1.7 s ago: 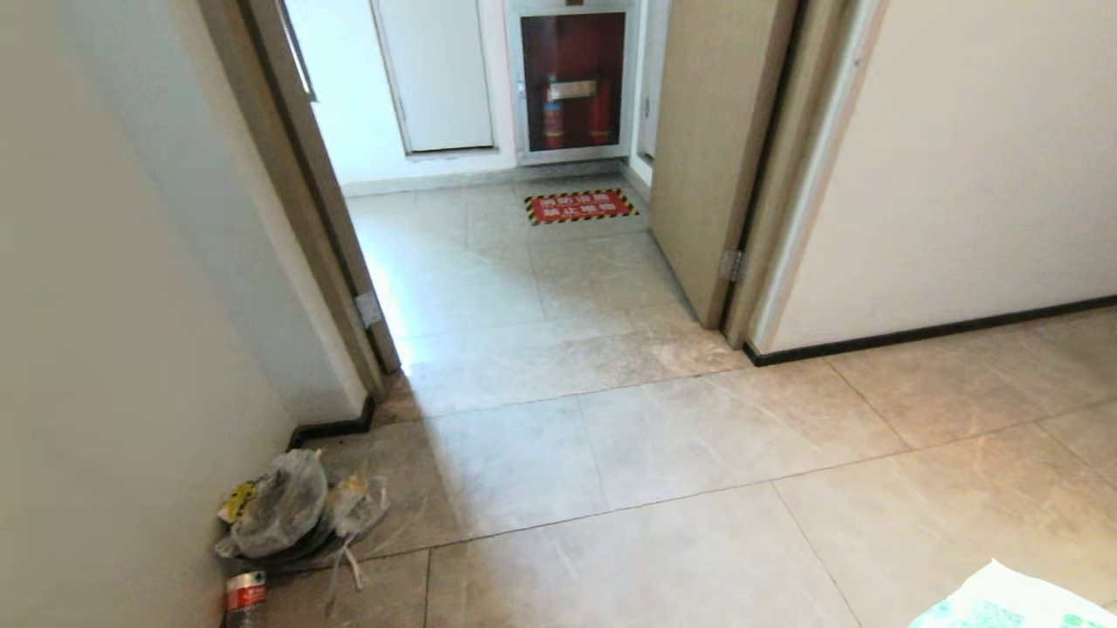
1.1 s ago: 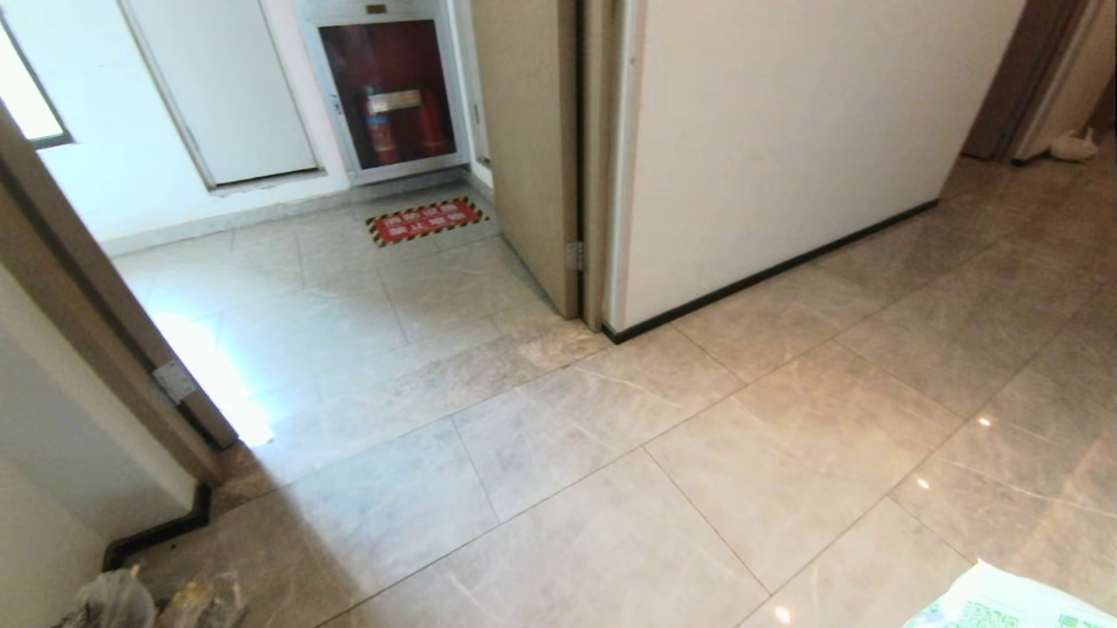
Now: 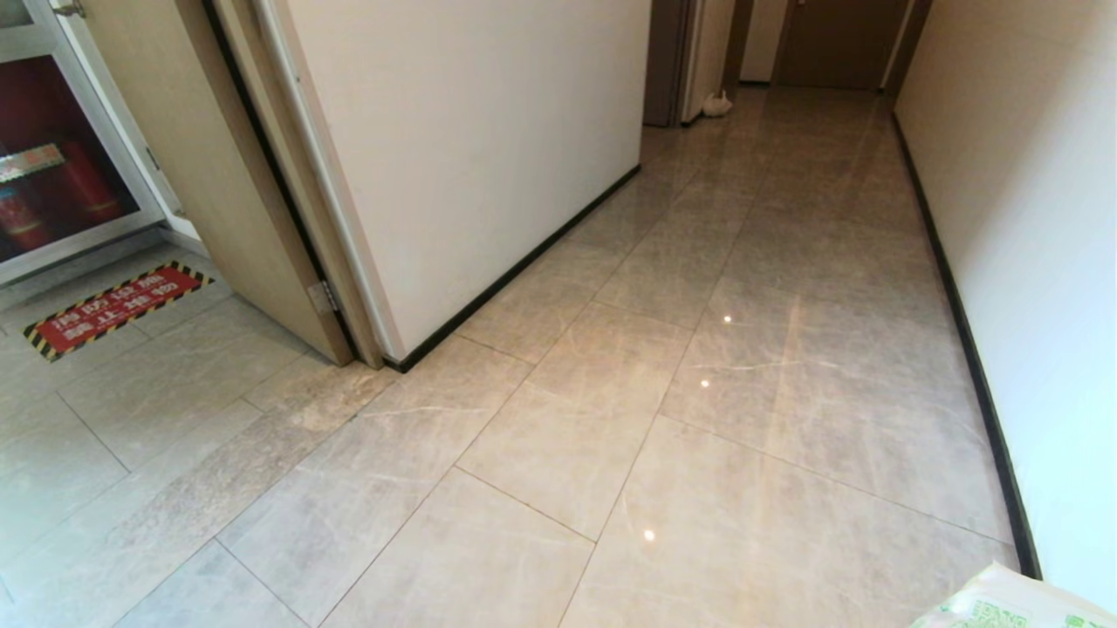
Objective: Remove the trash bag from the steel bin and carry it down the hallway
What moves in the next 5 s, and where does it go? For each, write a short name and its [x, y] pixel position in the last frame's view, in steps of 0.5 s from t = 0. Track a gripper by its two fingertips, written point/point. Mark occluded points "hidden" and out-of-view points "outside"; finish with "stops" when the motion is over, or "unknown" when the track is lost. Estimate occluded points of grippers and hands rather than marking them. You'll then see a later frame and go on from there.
white plastic trash bag with green print: [1017, 609] [1009, 607] [1009, 607] [1005, 605] [995, 604] [994, 598] [971, 576] [936, 545] [860, 506] [864, 525] [839, 536]
right gripper: outside outside outside outside outside outside outside [991, 509]/[995, 518] [906, 494]/[909, 501] [899, 498]/[904, 507] [921, 520]/[932, 534]

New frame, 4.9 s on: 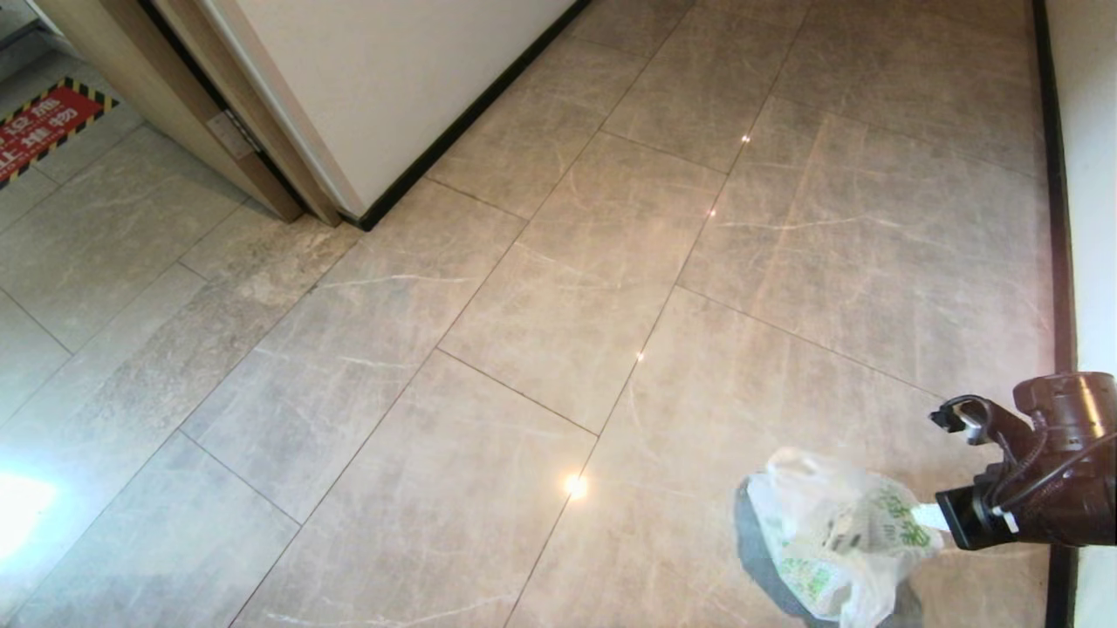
white plastic trash bag with green print: [840, 536] [838, 539] [838, 539] [838, 539] [838, 539] [838, 539] [837, 539] [835, 543] [828, 557] [820, 571] [815, 584]
right gripper: [911, 513]/[923, 529] [949, 539]/[956, 548] [990, 555]/[995, 563] outside outside outside outside outside outside outside outside

